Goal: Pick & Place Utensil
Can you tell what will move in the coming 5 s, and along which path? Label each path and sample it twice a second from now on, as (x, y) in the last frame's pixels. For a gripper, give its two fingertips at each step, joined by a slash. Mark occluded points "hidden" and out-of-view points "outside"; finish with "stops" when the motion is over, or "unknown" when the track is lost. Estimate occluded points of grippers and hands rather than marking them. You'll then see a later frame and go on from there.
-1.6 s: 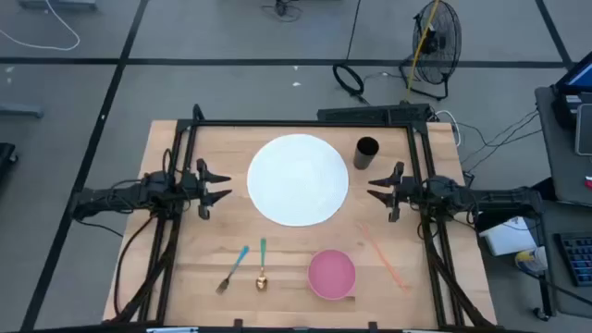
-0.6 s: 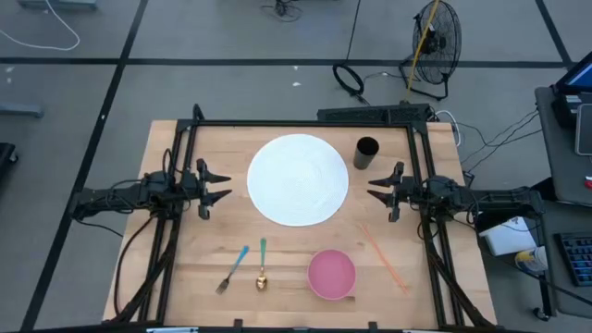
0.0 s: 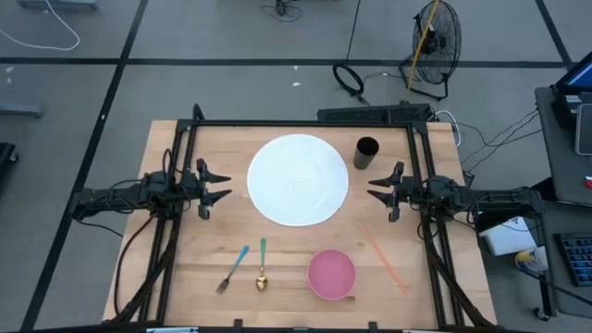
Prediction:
robot's left gripper: (231, 179)/(232, 191) (231, 179)/(232, 191) (231, 179)/(232, 191) (231, 179)/(232, 191) (231, 179)/(232, 191) (231, 179)/(232, 191) (231, 179)/(232, 191) (231, 179)/(232, 191) (229, 176)/(229, 187) (227, 171)/(226, 179) (230, 175)/(230, 183)

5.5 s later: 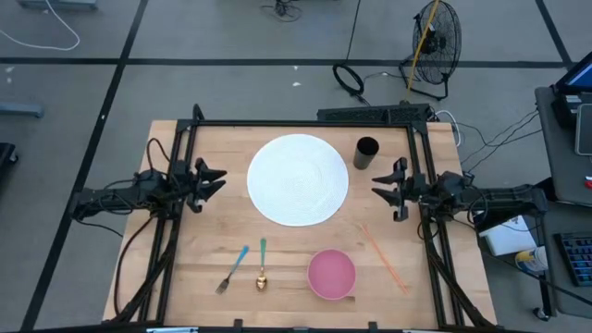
robot's left gripper: (226, 172)/(226, 182) (215, 175)/(212, 188) (234, 178)/(231, 191) (256, 190)/(253, 203) (254, 207)/(251, 220) (249, 215)/(246, 228) stops
robot's right gripper: (373, 187)/(373, 179) (379, 185)/(380, 176) (368, 187)/(368, 178) (343, 200)/(342, 192) (333, 218)/(332, 209) (332, 236)/(332, 228) (337, 250)/(338, 242) (342, 253)/(345, 245) (340, 252)/(342, 244) (341, 252)/(343, 245) (340, 258)/(341, 250)

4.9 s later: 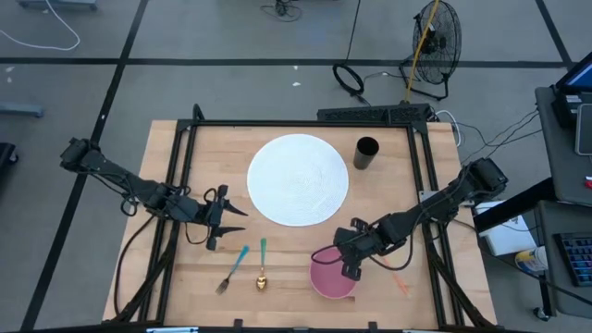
pink bowl: (333, 273) (333, 274) (338, 277) (339, 276) (340, 274) (342, 266) (345, 249) (347, 232) (341, 219) (335, 205) (325, 196)
robot's right gripper: (340, 258)/(341, 250) (340, 256)/(341, 252) (341, 254)/(341, 253) (341, 254)/(341, 254) (341, 253)/(341, 252) (346, 243)/(347, 243) (354, 223)/(354, 222) (354, 211)/(354, 211) (350, 198)/(350, 197) (343, 186)/(343, 186) (334, 177)/(334, 176)

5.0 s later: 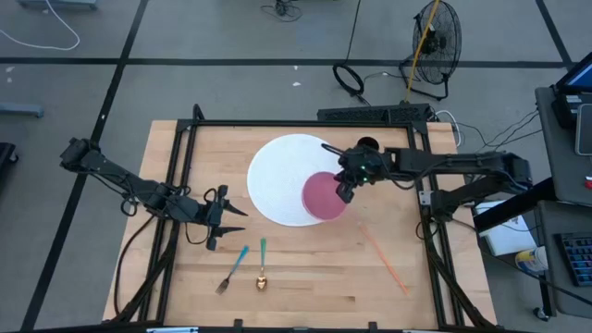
pink bowl: (325, 196) (313, 184) (303, 179) (302, 180) (302, 181) (301, 179) stops
robot's left gripper: (248, 216)/(246, 229) (248, 216)/(246, 229) (248, 216)/(246, 228) (248, 216)/(246, 228) (248, 216)/(246, 228) (248, 216)/(246, 228) (248, 216)/(246, 228) (248, 216)/(246, 228) (248, 216)/(246, 228) (248, 215)/(246, 228) (246, 185)/(249, 197)
robot's right gripper: (334, 177)/(334, 176) (323, 169)/(323, 169) (315, 164)/(315, 164) (313, 167)/(313, 167) (313, 168)/(313, 168) (314, 166)/(314, 166) (314, 165)/(314, 164) (313, 165)/(315, 164) (312, 166)/(316, 162) (315, 163)/(319, 158) (327, 179)/(328, 172)

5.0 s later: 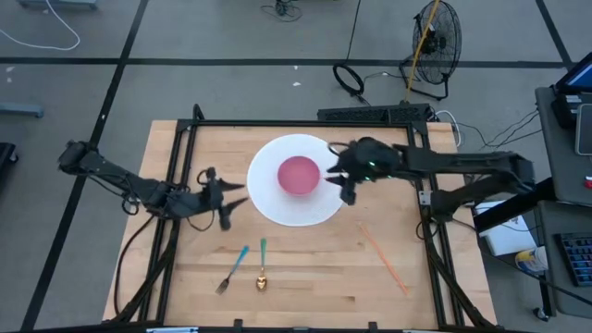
pink bowl: (299, 176) (299, 176) (299, 176) (299, 176) (299, 176) (299, 176) (299, 176) (298, 176) (296, 176) (293, 177) (282, 177)
robot's left gripper: (246, 185)/(249, 197) (254, 156)/(260, 164) (272, 149)/(278, 157) (281, 150)/(288, 156) (279, 150)/(285, 156) (279, 155)/(286, 161) (279, 159)/(286, 165) (280, 159)/(285, 165) (282, 162)/(283, 162) (283, 163)/(283, 163) (271, 162)/(271, 162)
robot's right gripper: (327, 179)/(328, 172) (346, 201)/(345, 192) (355, 213)/(354, 205) (356, 216)/(355, 207) stops

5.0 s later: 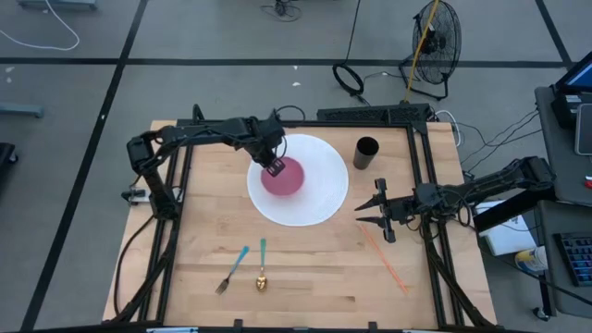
robot's left gripper: (271, 162)/(271, 162) (266, 163)/(267, 164) (266, 160)/(267, 160) (269, 157)/(270, 158) (266, 157)/(266, 157) (263, 152)/(268, 157) (265, 144)/(271, 151) (255, 167)/(261, 176) (246, 217)/(252, 226) (238, 242)/(244, 250) (231, 260)/(238, 267)

